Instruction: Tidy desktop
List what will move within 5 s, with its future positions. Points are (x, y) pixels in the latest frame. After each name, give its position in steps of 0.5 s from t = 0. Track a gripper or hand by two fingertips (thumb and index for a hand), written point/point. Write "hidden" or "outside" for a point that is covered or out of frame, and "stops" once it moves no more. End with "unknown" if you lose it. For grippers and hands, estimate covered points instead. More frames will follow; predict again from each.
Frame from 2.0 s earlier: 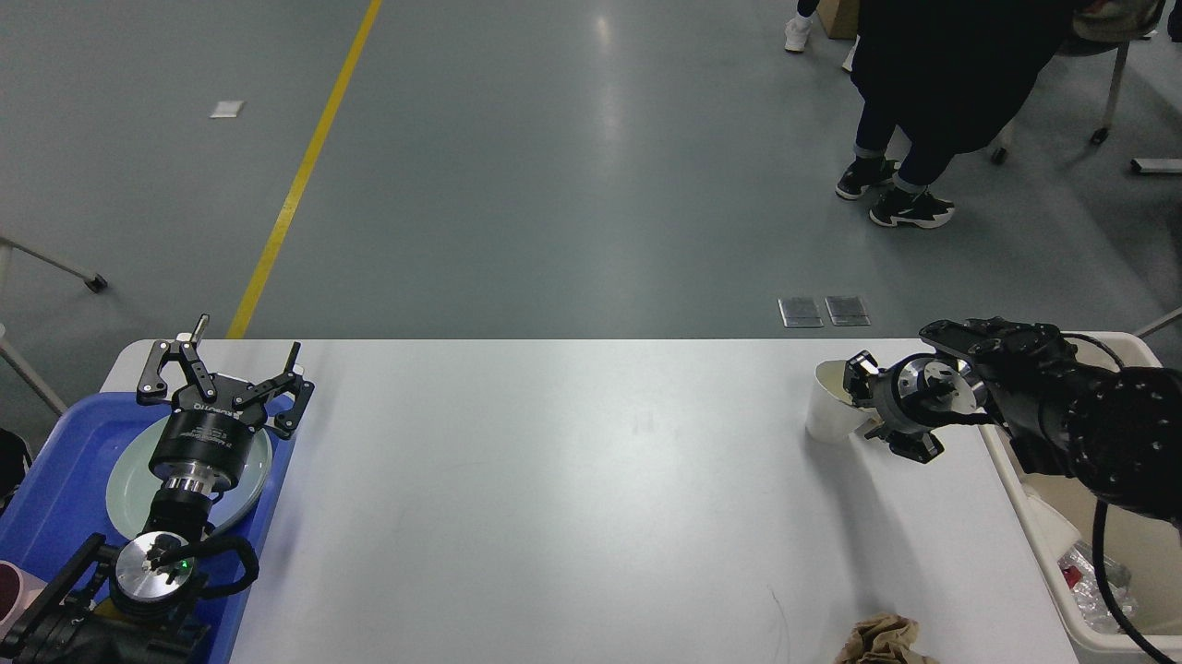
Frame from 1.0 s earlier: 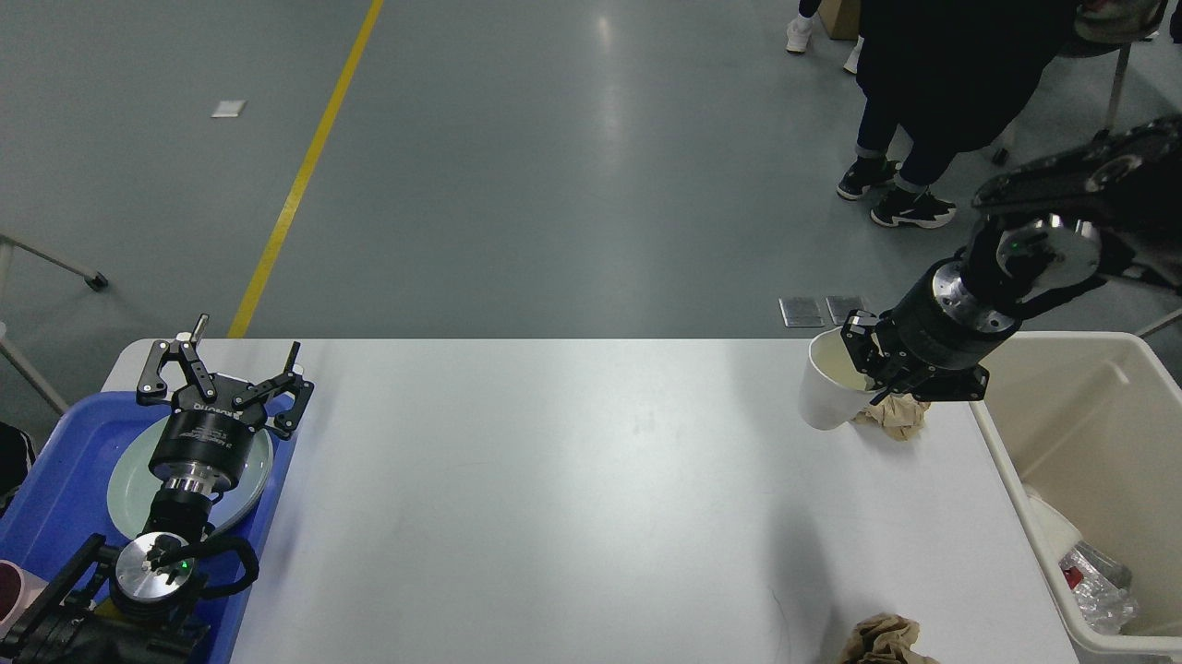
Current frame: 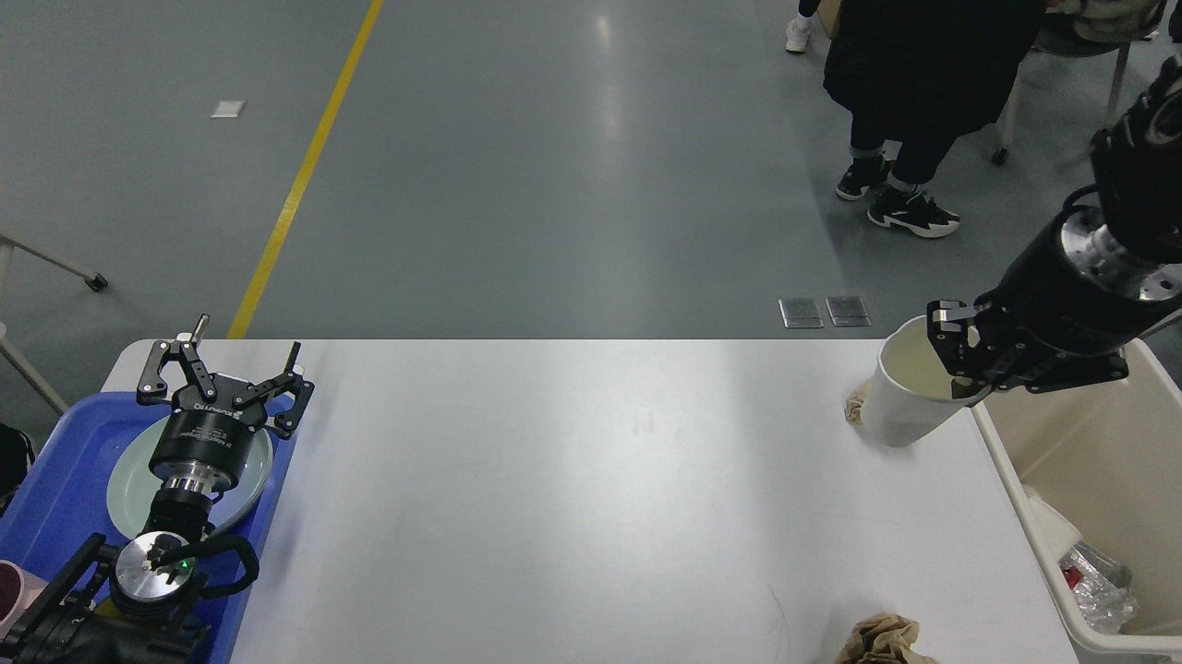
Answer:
white paper cup: (912, 384) (1058, 346) (1139, 427) (1128, 515) (1100, 542) (1065, 531) stops
robot's right gripper: (949, 395)/(949, 395) (1108, 359)/(1108, 359) outside (1167, 527)/(1167, 527) (1113, 536)/(1177, 579) (1100, 515)/(1177, 567) (1089, 419)/(1170, 464) (980, 329)/(1080, 355) (860, 382)/(975, 390) (840, 386)/(954, 395) (850, 398)/(959, 405)

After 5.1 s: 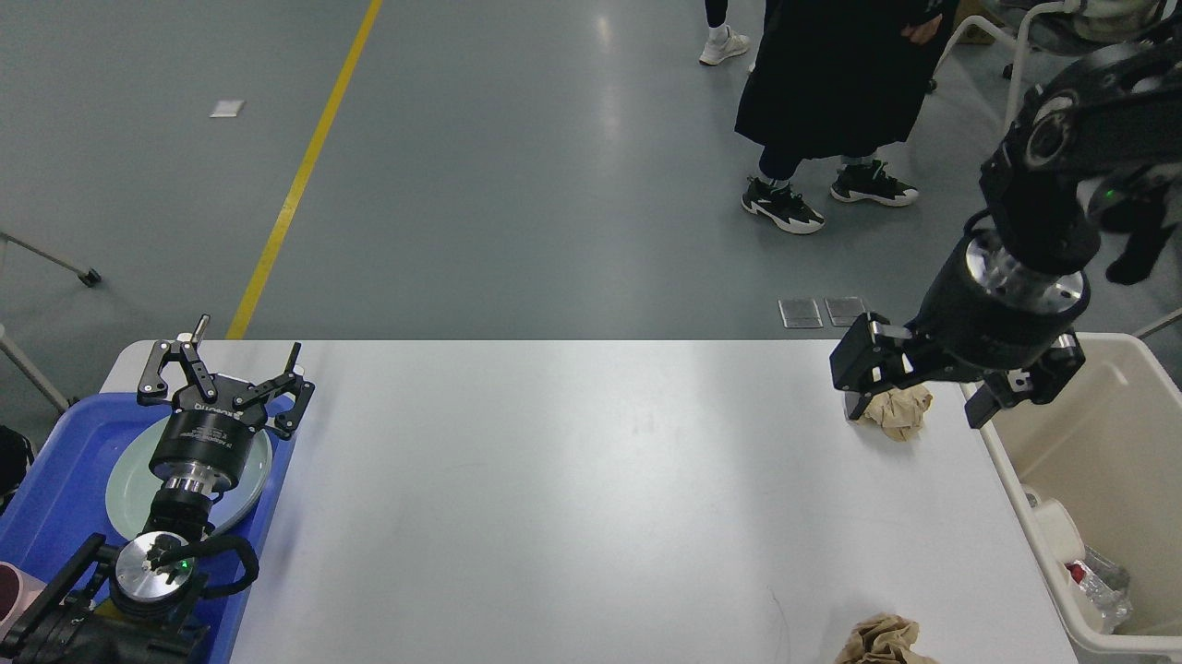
crumpled brown paper: (886, 649) (886, 649) (886, 649) (886, 649) hidden (896, 660) (909, 578) (944, 452) (1055, 389) (1143, 447) (1112, 527)
seated person's hand: outside outside outside (2, 288)/(0, 317) (68, 284)/(50, 312) (107, 293)/(87, 313) (103, 301)/(84, 322) (76, 313)/(61, 335) (37, 325)/(25, 348) (2, 347)/(0, 382) (0, 369)/(0, 406)
robot's right gripper: (848, 420)/(953, 426) (844, 618)/(937, 628) (848, 632)/(934, 647) (850, 657)/outside outside (882, 656)/(882, 656) (851, 519)/(851, 519) (885, 391)/(885, 391) (1051, 338)/(1051, 338) (1152, 411)/(1152, 411) (1132, 499)/(1132, 499)

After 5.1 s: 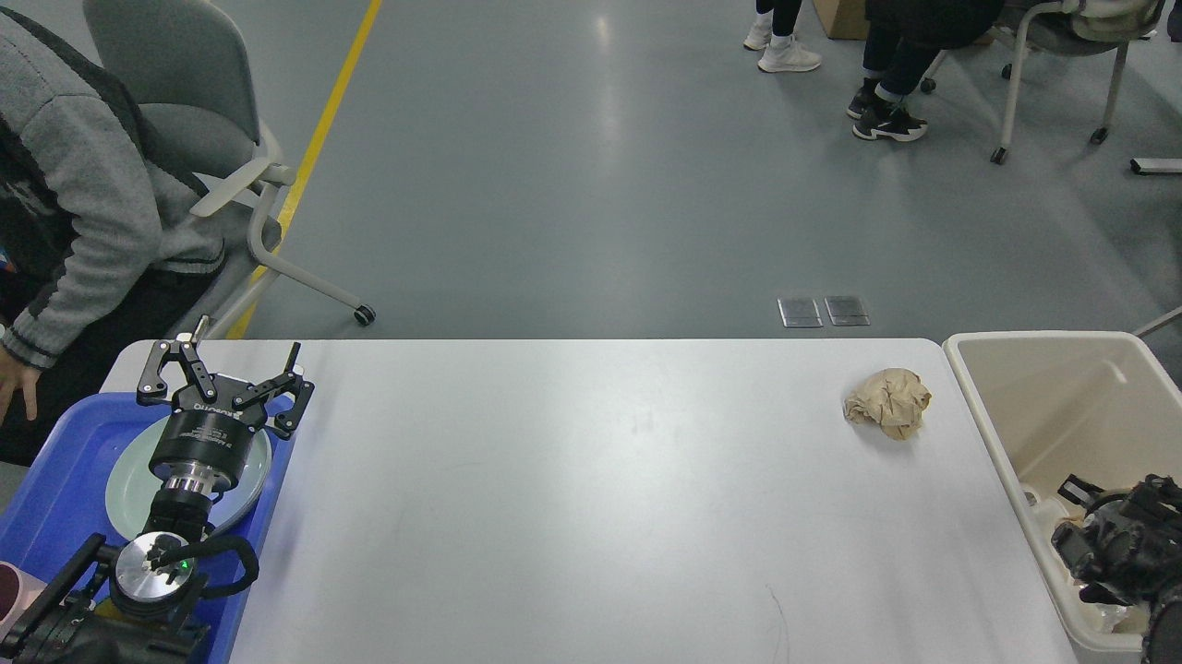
crumpled brown paper: (1108, 539) (1097, 526) (1126, 587) (1122, 588) (1124, 590) (1119, 585) (1119, 585) (1119, 585) (1119, 585) (1119, 585) hidden
seated person's hand: (0, 373)/(0, 409) outside (0, 358)/(0, 395) (5, 334)/(0, 365) (2, 352)/(1, 386) (0, 365)/(2, 408) outside outside outside outside (2, 350)/(0, 382)
robot's right gripper: (1129, 504)/(1129, 504) (1090, 468)/(1167, 517) (1101, 438)/(1177, 488) (984, 320)/(1065, 355) (835, 277)/(941, 280) (822, 336)/(934, 333) (853, 286)/(943, 301) (898, 357)/(965, 389) (895, 360)/(952, 401) (884, 373)/(939, 414) (882, 375)/(933, 414)

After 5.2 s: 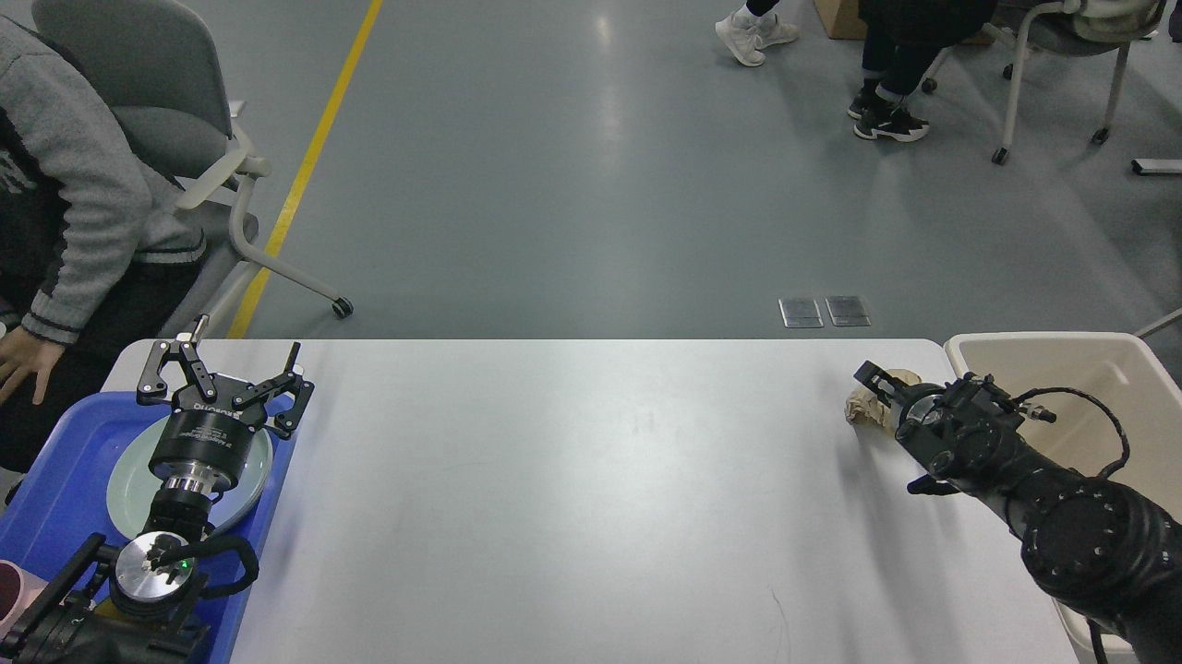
crumpled brown paper: (888, 402) (886, 398) (883, 393) (893, 381) (886, 383) (877, 402) (961, 372) (1088, 400) (1109, 468) (1112, 516) (1125, 549)
seated person's hand: (2, 350)/(0, 382) (2, 349)/(0, 381) (2, 347)/(0, 380) (2, 350)/(0, 386) (1, 358)/(0, 402) (0, 362)/(1, 412) stops
robot's right gripper: (881, 379)/(926, 413) (900, 400)/(900, 400) (898, 402)/(898, 402) (926, 373)/(926, 373) (914, 357)/(914, 357) (899, 394)/(899, 394) (1017, 341)/(1017, 341) (1134, 383)/(1134, 383) (1146, 467)/(1146, 467) (1125, 528)/(1147, 542) (1089, 504)/(1165, 554)

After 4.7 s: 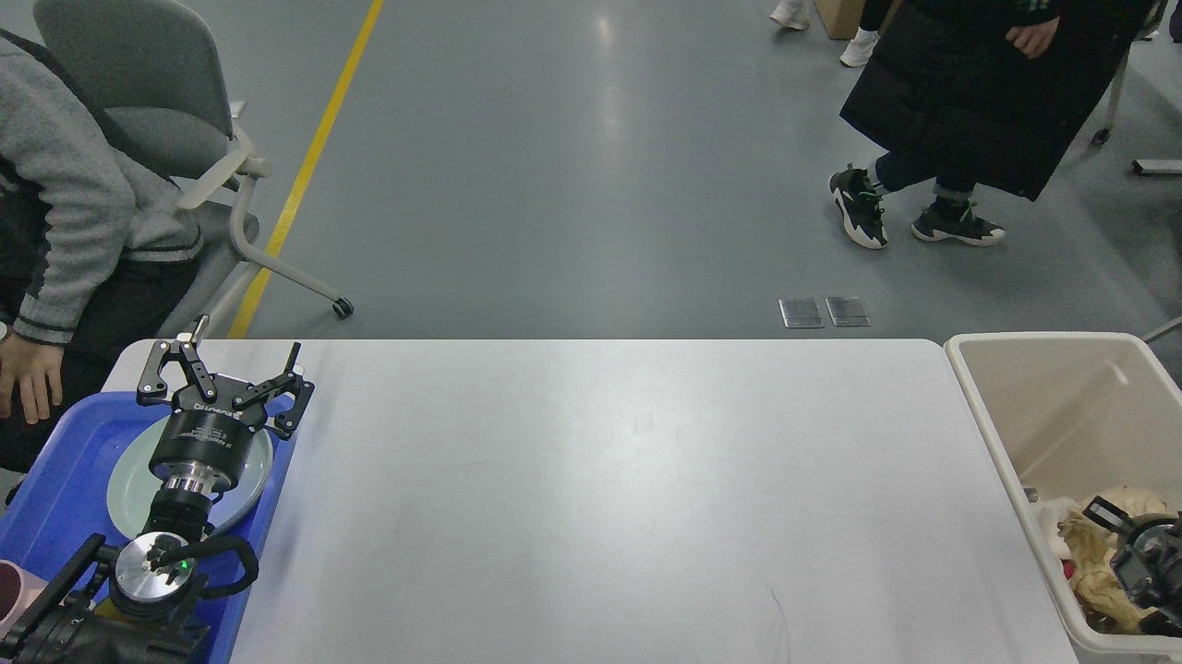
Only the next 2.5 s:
crumpled brown paper: (1114, 529) (1130, 560) (1119, 583) (1114, 579) hidden hidden
robot's right gripper: (1108, 504)/outside (1090, 491)/(1165, 541) (1114, 340)/(1170, 397) (1099, 180)/(1068, 256) (993, 203)/(926, 260) (977, 285)/(908, 328)

